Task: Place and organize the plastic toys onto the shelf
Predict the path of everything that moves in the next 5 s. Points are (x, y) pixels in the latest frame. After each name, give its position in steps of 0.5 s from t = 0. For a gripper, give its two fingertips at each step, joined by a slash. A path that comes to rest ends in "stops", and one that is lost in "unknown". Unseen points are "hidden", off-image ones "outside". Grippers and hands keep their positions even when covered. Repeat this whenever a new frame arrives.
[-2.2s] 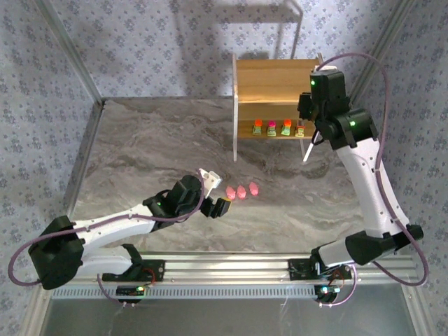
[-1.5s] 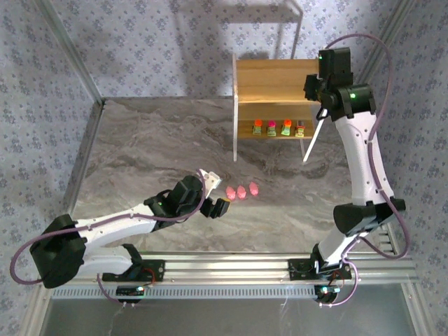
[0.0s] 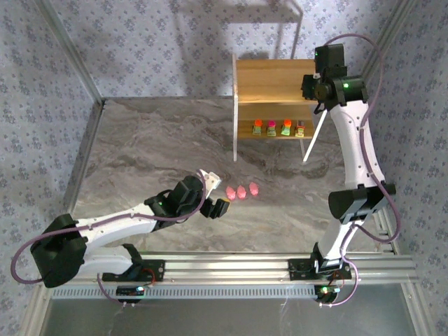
robot's right gripper: (311, 87)/(319, 88) (309, 87)/(319, 88) (308, 87)/(319, 88) (306, 89)/(317, 90) (303, 89)/(317, 90) (303, 89)/(318, 90) (306, 86)/(323, 87) (307, 84)/(327, 85) (297, 104)/(319, 104) (282, 124)/(306, 124) (269, 155)/(292, 154)

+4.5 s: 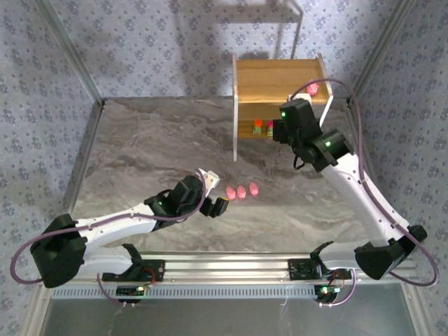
robot's right gripper: (282, 124)/(306, 124) (269, 155)/(291, 154) (252, 179)/(273, 176) (247, 183)/(266, 182) (248, 189)/(261, 188) (249, 188)/(261, 188) stops

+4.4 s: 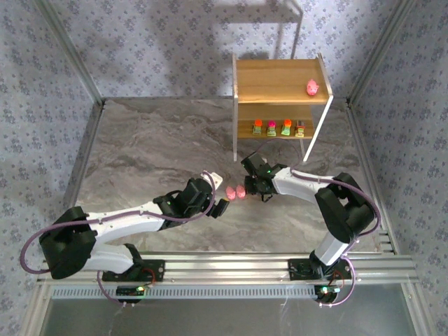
robot's right gripper: (250, 187)/(260, 186) (251, 187)/(261, 187) (252, 188)/(261, 188) (253, 189)/(260, 188) (257, 184)/(264, 183) (261, 176)/(269, 176) (267, 165)/(275, 165) (275, 144)/(283, 144) (281, 126)/(290, 126) (285, 101)/(294, 102) (294, 88)/(303, 88)

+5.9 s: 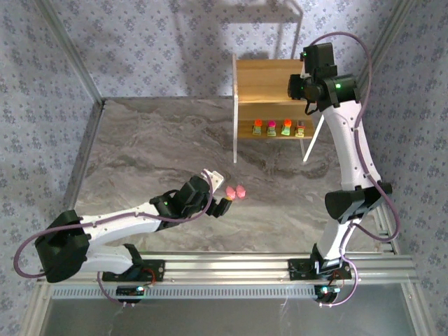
robot's left gripper: (207, 183)/(228, 198) (207, 183)/(228, 198) (207, 183)/(228, 198) (207, 183)/(228, 198) (207, 183)/(227, 198) (207, 183)/(227, 198) (207, 183)/(227, 198) (206, 183)/(227, 197) (203, 182)/(225, 196) (201, 181)/(223, 195) (197, 180)/(219, 192)
robot's right gripper: (295, 87)/(303, 88) (294, 87)/(303, 88) (293, 88)/(302, 89) (293, 88)/(303, 89) (291, 88)/(302, 89) (289, 88)/(305, 89) (290, 87)/(308, 89) (287, 89)/(305, 89) (273, 109)/(291, 106) (266, 137)/(281, 135) (257, 162)/(269, 160)

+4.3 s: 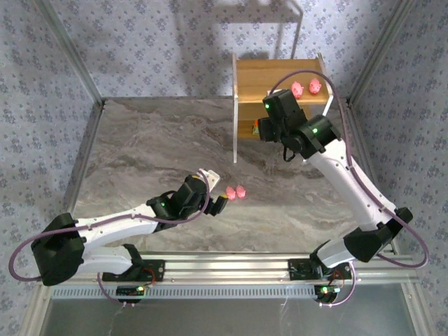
robot's right gripper: (266, 125)/(283, 123) (262, 152)/(275, 151) (251, 171)/(262, 170) (241, 180)/(253, 179) (237, 188)/(248, 187) (237, 193)/(249, 191) (237, 194)/(249, 193) (239, 193)/(250, 192) stops

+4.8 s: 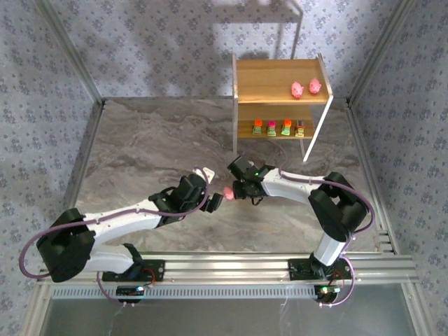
robot's right gripper: (239, 192)/(250, 190) (241, 189)/(251, 188) (241, 187)/(250, 186) (241, 188)/(250, 187) (241, 188)/(251, 187) (241, 190)/(250, 189) (242, 190)/(249, 189) (245, 185)/(252, 184) (247, 175)/(255, 174) (249, 159)/(258, 158) (253, 142)/(261, 141)

